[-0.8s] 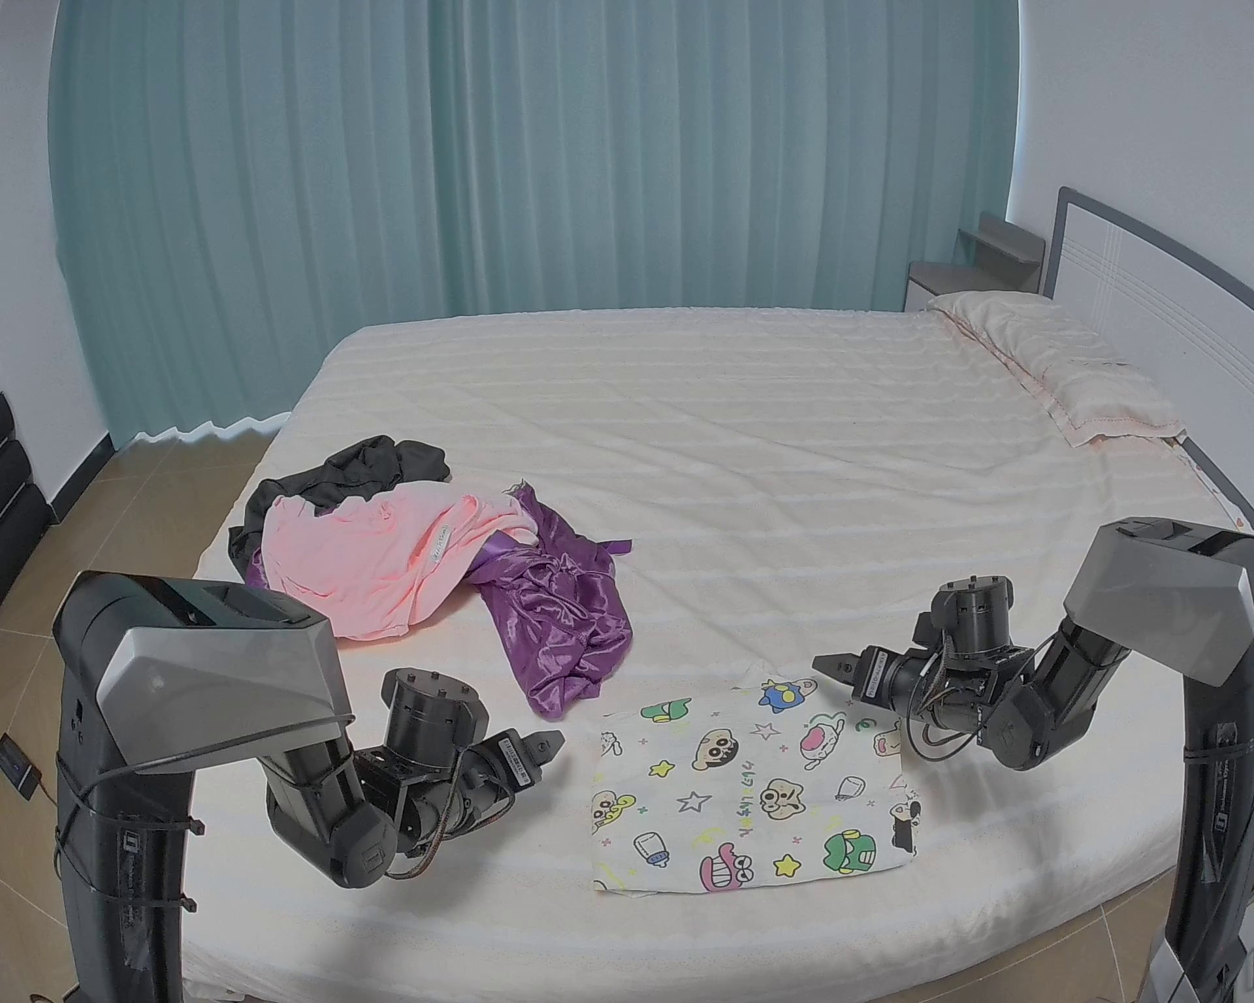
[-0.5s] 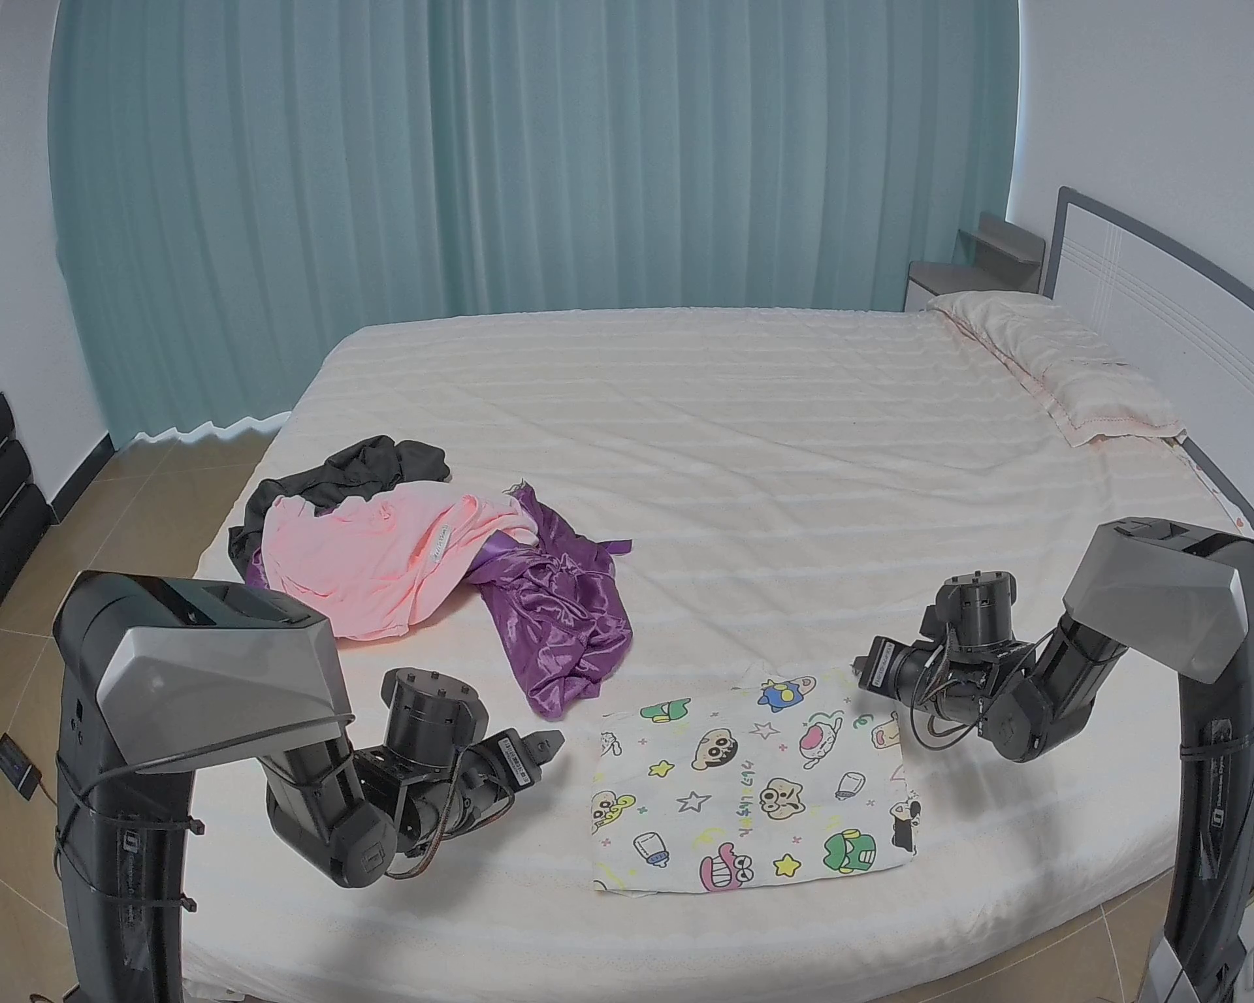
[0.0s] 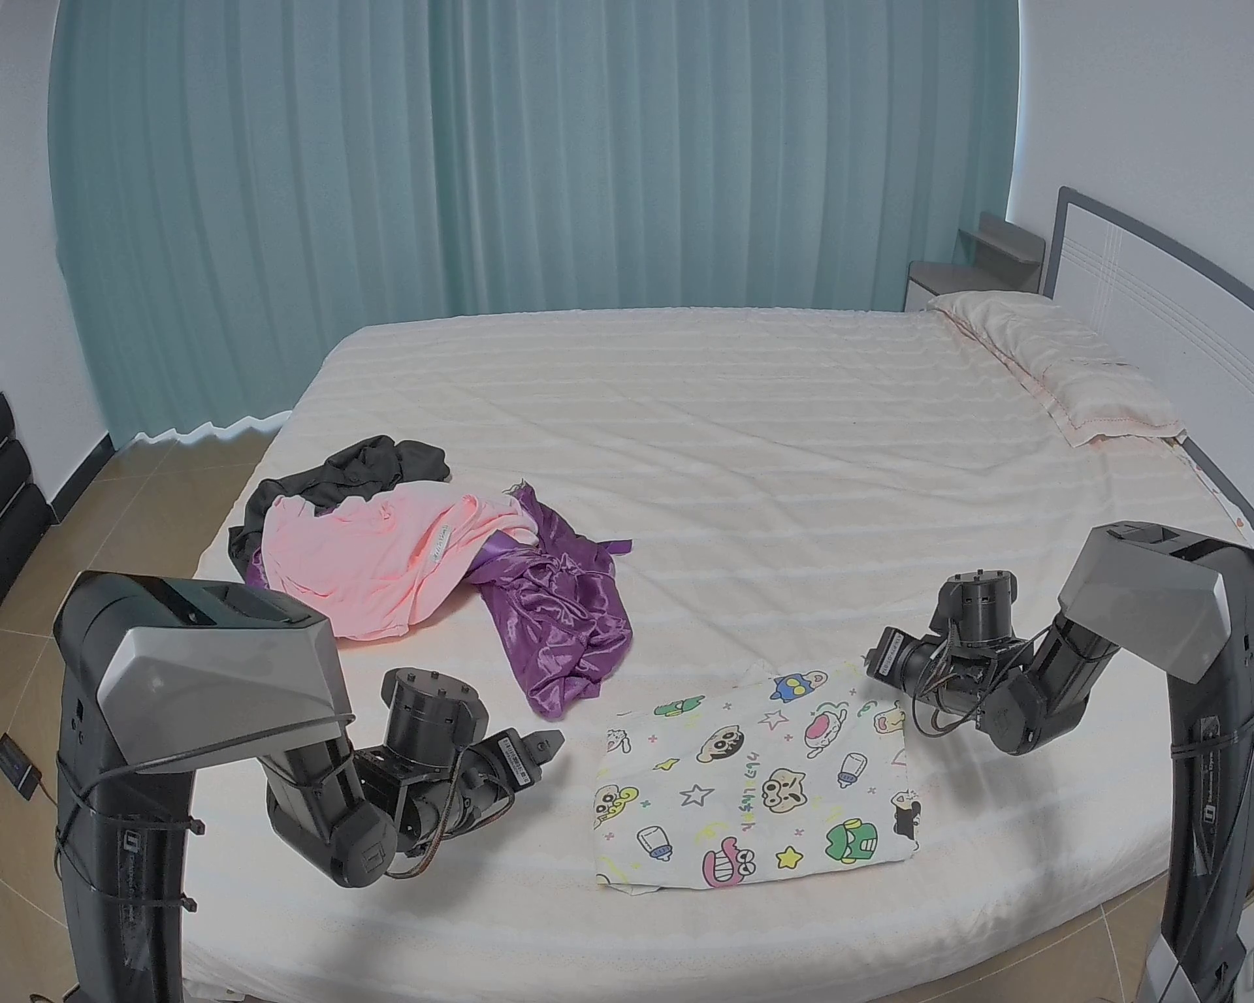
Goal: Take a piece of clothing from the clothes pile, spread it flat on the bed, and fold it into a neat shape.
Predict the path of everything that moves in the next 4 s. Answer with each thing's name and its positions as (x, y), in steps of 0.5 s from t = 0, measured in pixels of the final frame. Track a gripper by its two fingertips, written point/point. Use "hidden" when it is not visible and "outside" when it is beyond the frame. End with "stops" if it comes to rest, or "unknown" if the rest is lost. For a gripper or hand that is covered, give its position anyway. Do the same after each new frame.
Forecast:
robot's left gripper: (479, 775)/(555, 740) (478, 777)/(554, 742) (475, 782)/(551, 745) (474, 781)/(550, 744) (474, 781)/(550, 744) (473, 774)/(548, 737) (381, 654)/(459, 606) (206, 593)/(290, 540) outside/(48, 590)
robot's right gripper: (872, 651)/(880, 656) (882, 651)/(945, 681) (848, 815)/(917, 820) (850, 867)/(888, 864) (901, 866)/(904, 866) (933, 849)/(945, 849) (962, 754)/(1037, 755) (1082, 774)/(1150, 758) (1162, 814)/(1226, 785)

